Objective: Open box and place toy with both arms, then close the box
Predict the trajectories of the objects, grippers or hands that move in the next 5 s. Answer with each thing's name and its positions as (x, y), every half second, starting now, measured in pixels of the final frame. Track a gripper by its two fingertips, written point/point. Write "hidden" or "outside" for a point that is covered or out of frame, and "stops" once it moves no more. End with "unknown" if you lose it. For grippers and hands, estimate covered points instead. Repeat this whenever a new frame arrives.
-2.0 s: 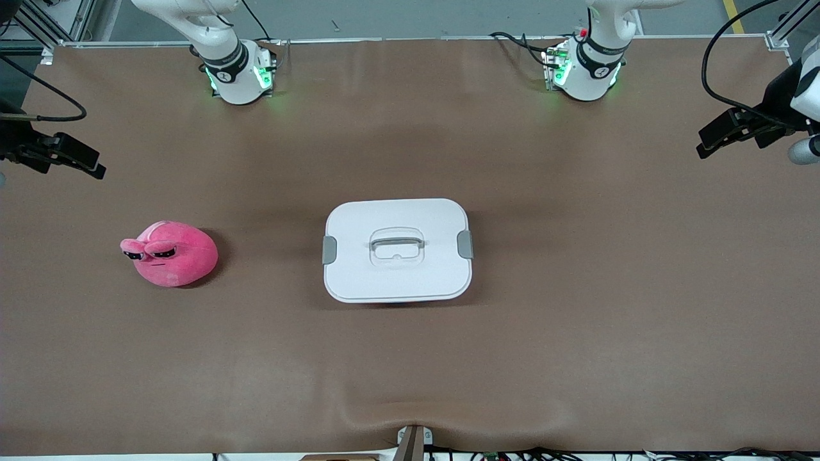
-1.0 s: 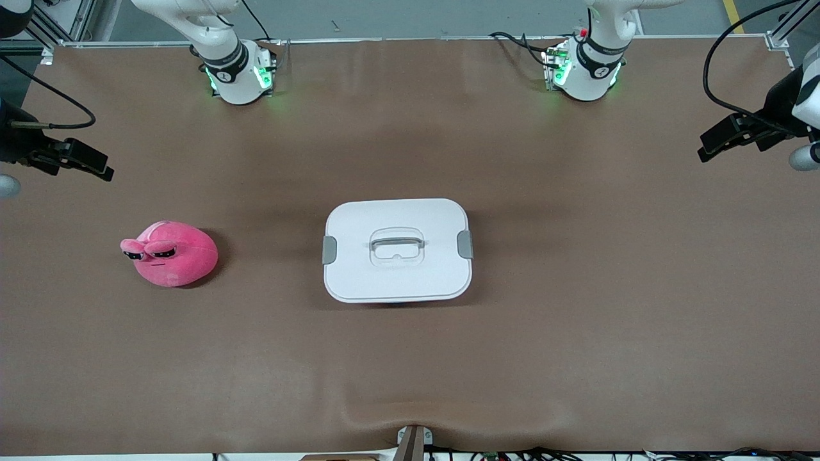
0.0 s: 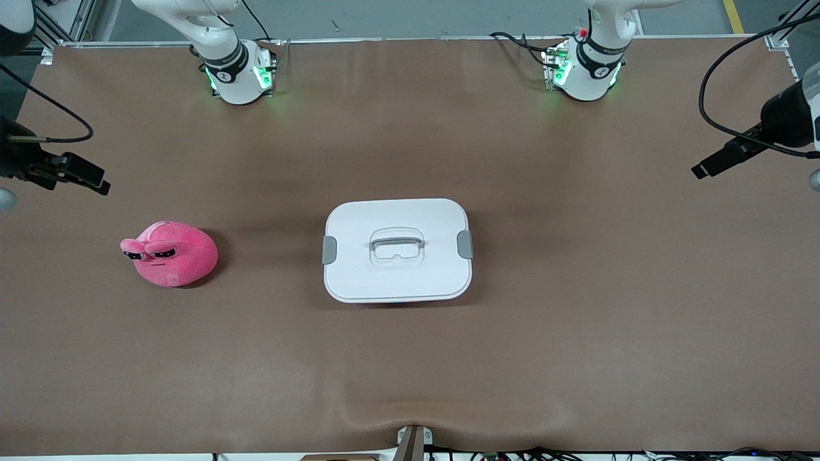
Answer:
robot's left gripper: (697, 174)/(735, 149) (663, 189)/(692, 154) (609, 224)/(633, 186) (552, 246)/(566, 204) (493, 262)/(496, 219) (454, 263)/(453, 222) (422, 263)/(421, 225) (400, 257)/(400, 222) (397, 251)/(397, 223) (400, 250)/(400, 229) (399, 244)/(399, 237)
robot's right gripper: (55, 185)/(105, 189) (84, 215)/(130, 213) (93, 238)/(137, 226) (109, 266)/(147, 244) (93, 264)/(122, 230) (125, 259)/(138, 221) (145, 271)/(152, 233) (159, 265)/(163, 231) (164, 255)/(165, 248) (152, 256)/(153, 250) (140, 252)/(144, 247)

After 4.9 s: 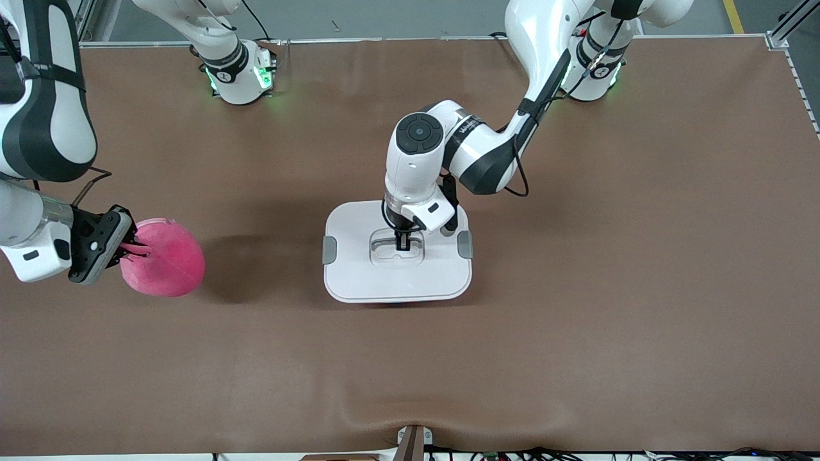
pink plush toy: (161, 257) (194, 256) (207, 305) (230, 298) (254, 289) (328, 246) (360, 226) (366, 235) (366, 241) (367, 251) (374, 255)
white box lid with grey handle: (397, 250) (397, 250) (397, 250) (413, 251) (430, 253) (493, 279) (553, 285) (578, 289) (587, 287) stops
robot's left gripper: (399, 246)/(399, 235) (398, 242)/(398, 239) (398, 243)/(398, 240) (402, 240)/(402, 237) (431, 243)/(431, 240) (496, 271)/(495, 268) (558, 277)/(558, 274) (585, 283)/(584, 279) (596, 281)/(596, 277) stops
robot's right gripper: (138, 252)/(141, 246) (170, 258)/(175, 255) (183, 307)/(188, 306) (199, 318)/(204, 317) (224, 296)/(228, 295) (302, 249)/(307, 249) (345, 225)/(351, 225) (351, 234)/(357, 234) (353, 242)/(358, 241) (354, 255)/(359, 254) (351, 265)/(356, 264)

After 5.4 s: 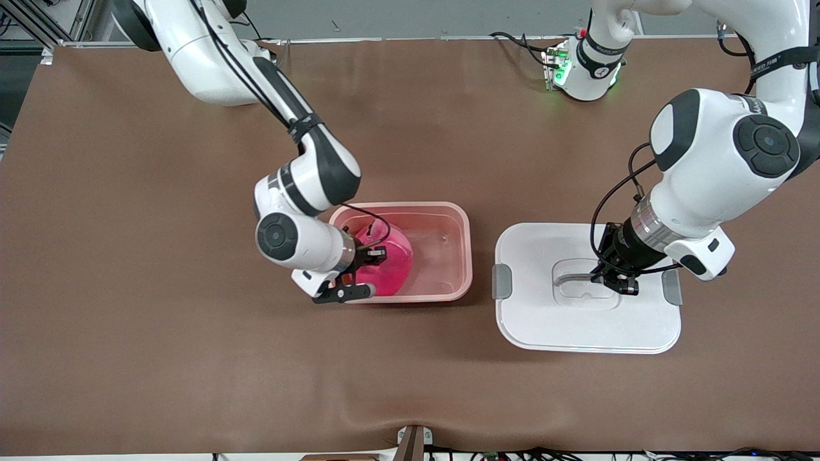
pink plush toy: (379, 259) (391, 259) (403, 260) (397, 259) (389, 257) (391, 257) (391, 257) (391, 257) (391, 257) hidden hidden
white box lid with grey handle: (587, 287) (588, 288) (590, 289) (591, 289) (591, 289) (586, 288) (554, 279) (512, 282) (470, 284) (446, 277) (421, 269)
robot's left gripper: (596, 281)/(595, 278) (597, 281)/(596, 278) (601, 282)/(600, 279) (600, 282)/(600, 279) (600, 282)/(600, 279) (597, 281)/(596, 278) (563, 272)/(563, 269) (517, 275)/(516, 272) (476, 276)/(476, 273) (444, 271)/(444, 268) (416, 258)/(415, 256)
robot's right gripper: (371, 262)/(376, 261) (414, 256)/(419, 256) (430, 256)/(434, 256) (415, 263)/(440, 260) (397, 263)/(435, 259) (258, 265)/(299, 265) (116, 245)/(156, 240) (54, 197)/(102, 192) (47, 176)/(96, 173) (31, 172)/(83, 170) (36, 162)/(86, 161)

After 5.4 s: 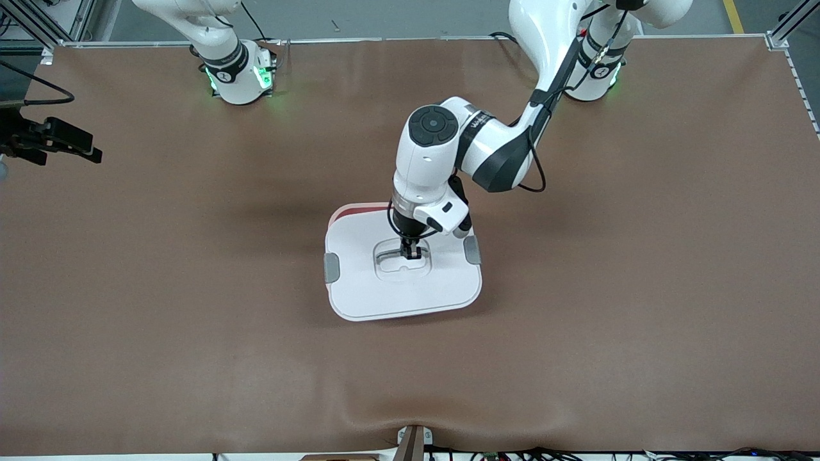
robot's right gripper: (47, 160)/(98, 158) (45, 155)/(96, 158) (34, 153)/(87, 156) (23, 153)/(76, 153) (26, 159)/(79, 159) stops

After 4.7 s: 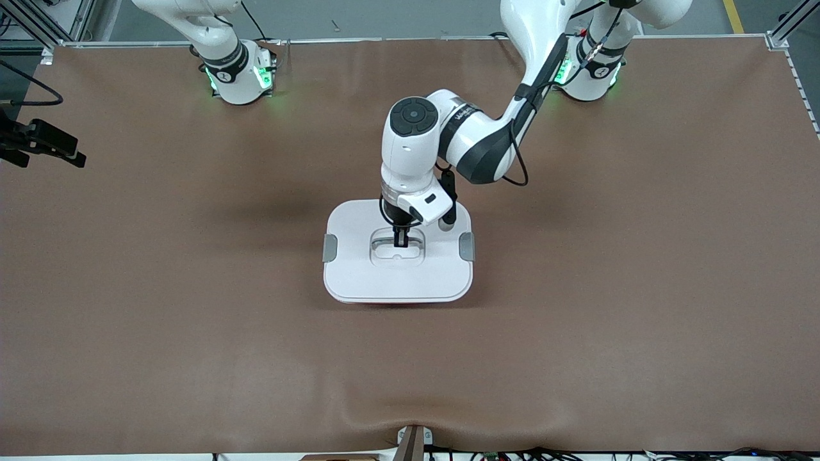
robot's left gripper: (398, 242)/(399, 240) (399, 243)/(399, 240) (400, 243)/(400, 240) (401, 246)/(402, 238) (412, 250)/(412, 215) (480, 270)/(486, 230) (533, 286)/(544, 245) (594, 289)/(612, 250) (682, 284)/(707, 251) (723, 261)/(761, 240) (698, 184)/(745, 170)

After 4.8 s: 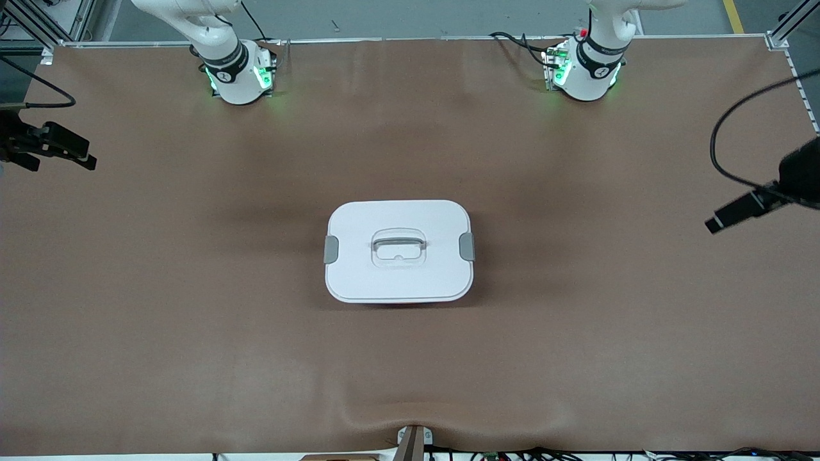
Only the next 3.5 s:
robot's left gripper: (710, 227)/(752, 210) (706, 152)/(755, 141) (698, 162)/(747, 153) (704, 160)/(758, 150) (696, 158)/(750, 150) stops

